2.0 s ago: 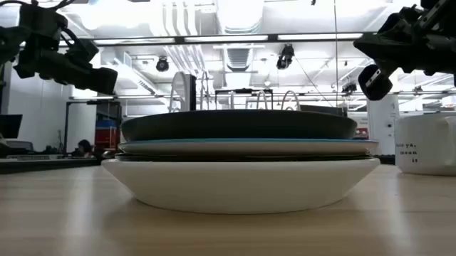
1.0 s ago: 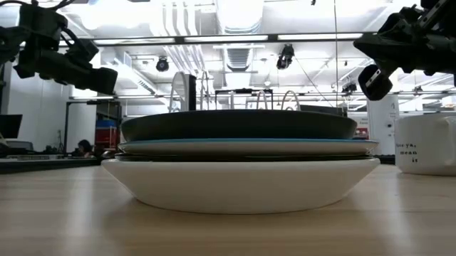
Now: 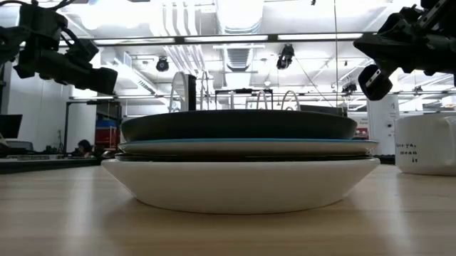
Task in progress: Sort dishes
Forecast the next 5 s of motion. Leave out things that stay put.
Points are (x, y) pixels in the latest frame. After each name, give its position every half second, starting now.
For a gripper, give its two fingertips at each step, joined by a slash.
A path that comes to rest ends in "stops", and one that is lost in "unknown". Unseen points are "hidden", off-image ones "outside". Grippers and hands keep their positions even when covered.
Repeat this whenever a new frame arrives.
robot's left gripper: (113, 88)/(113, 88) (113, 88)/(113, 88) (113, 88)/(113, 88) (113, 88)/(113, 88) (114, 77)/(114, 77) outside outside outside (150, 6)/(150, 6) (152, 45)/(152, 45) (141, 67)/(141, 67)
robot's right gripper: (355, 44)/(355, 44) (355, 43)/(355, 43) (355, 43)/(355, 43) (355, 43)/(355, 43) (355, 42)/(355, 42) (355, 42)/(355, 42) (355, 42)/(355, 42) (355, 42)/(355, 42) (353, 11)/(353, 11) (326, 1)/(326, 1) (301, 14)/(301, 14)

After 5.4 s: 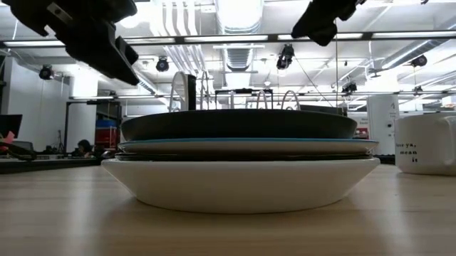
dark gray plate: (239, 127) (239, 127) (239, 127) (241, 128) (244, 129) (261, 128) (284, 18) (280, 21) (278, 30) (277, 47) (275, 64)
robot's left gripper: (137, 83)/(137, 83) (144, 82)/(144, 82) (145, 81)/(145, 81) (147, 82)/(147, 82) (148, 82)/(148, 82) (152, 76)/(152, 76) (169, 32)/(169, 32) (173, 15)/(173, 15) (173, 16)/(173, 16) (172, 17)/(172, 17) (171, 19)/(171, 19)
robot's right gripper: (295, 33)/(293, 39) (289, 87)/(286, 95) (279, 127)/(277, 131) (272, 144)/(271, 147) (267, 146)/(267, 146) (257, 110)/(257, 110) outside outside (270, 1)/(270, 0) (266, 23)/(266, 22) (269, 41)/(269, 41)

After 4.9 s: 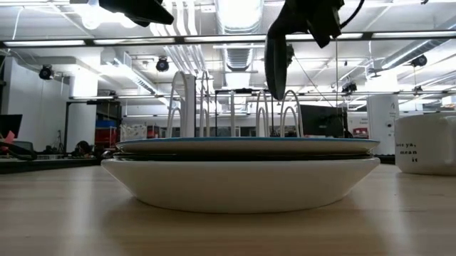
dark gray plate: (276, 61) (274, 73) (273, 87) (274, 98) (275, 108) (278, 112) (281, 114) (282, 117) (281, 124) stops
robot's right gripper: (269, 39)/(269, 39) (269, 50)/(269, 49) (266, 65)/(266, 65) (266, 74)/(266, 74) (267, 74)/(267, 74) (270, 78)/(268, 75) (275, 83)/(268, 76) (277, 85)/(267, 76) (279, 71)/(269, 59) (278, 47)/(277, 42) (274, 56)/(274, 56)

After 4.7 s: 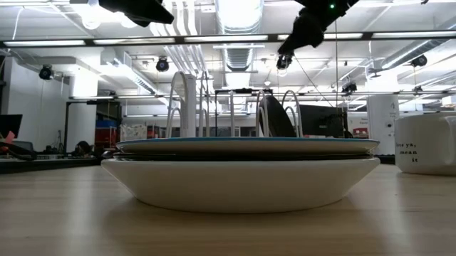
robot's right gripper: (278, 53)/(279, 52) (272, 66)/(272, 66) (267, 73)/(267, 73) (264, 76)/(264, 76) (265, 89)/(265, 89) (265, 93)/(265, 93) (264, 92)/(264, 92) (263, 92)/(263, 92) (264, 96)/(264, 96) (263, 96)/(263, 96) (267, 88)/(267, 88)

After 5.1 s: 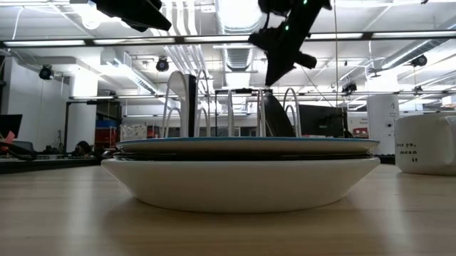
dark gray plate: (279, 127) (279, 127) (279, 127) (279, 127) (277, 126) (274, 125) (273, 120) (273, 104) (276, 96) (278, 109) (281, 111)
robot's left gripper: (169, 25)/(169, 25) (169, 25)/(169, 25) (166, 34)/(166, 34) (167, 33)/(167, 33) (167, 32)/(167, 32) (167, 32)/(167, 32) (167, 32)/(167, 32) (167, 49)/(167, 49) (167, 65)/(167, 65) (169, 68)/(169, 68) (168, 69)/(168, 69)
robot's right gripper: (266, 83)/(266, 83) (265, 88)/(270, 89) (263, 90)/(272, 92) (265, 95)/(273, 97) (264, 100)/(270, 102) (265, 99)/(267, 99) (264, 95)/(266, 95) (267, 67)/(268, 68) (264, 65)/(265, 66) (265, 77)/(266, 78) (277, 77)/(277, 77)

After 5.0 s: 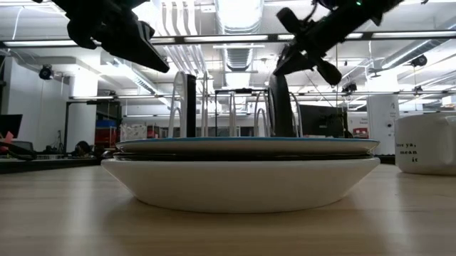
dark gray plate: (281, 111) (287, 114) (292, 116) (295, 120) (292, 124) (291, 127) (289, 127) stops
white wire dish rack: (236, 123) (240, 123) (245, 123) (248, 123) (248, 123) (248, 123) (246, 123) stops
robot's left gripper: (168, 69)/(168, 69) (168, 69)/(168, 69) (168, 69)/(168, 69) (169, 69)/(169, 69) (169, 70)/(169, 70) (176, 92)/(176, 92) (180, 106)/(180, 106) (180, 105)/(180, 105) (181, 103)/(181, 103) (186, 93)/(186, 93) (185, 94)/(185, 94)
robot's right gripper: (277, 77)/(277, 77) (283, 92)/(283, 92) (279, 85)/(284, 90) (280, 69)/(286, 77) (286, 70)/(293, 79) (328, 81)/(335, 86) (307, 98)/(309, 98) (302, 95)/(302, 95) (318, 96)/(319, 96) (302, 93)/(302, 93) (304, 100)/(304, 100)

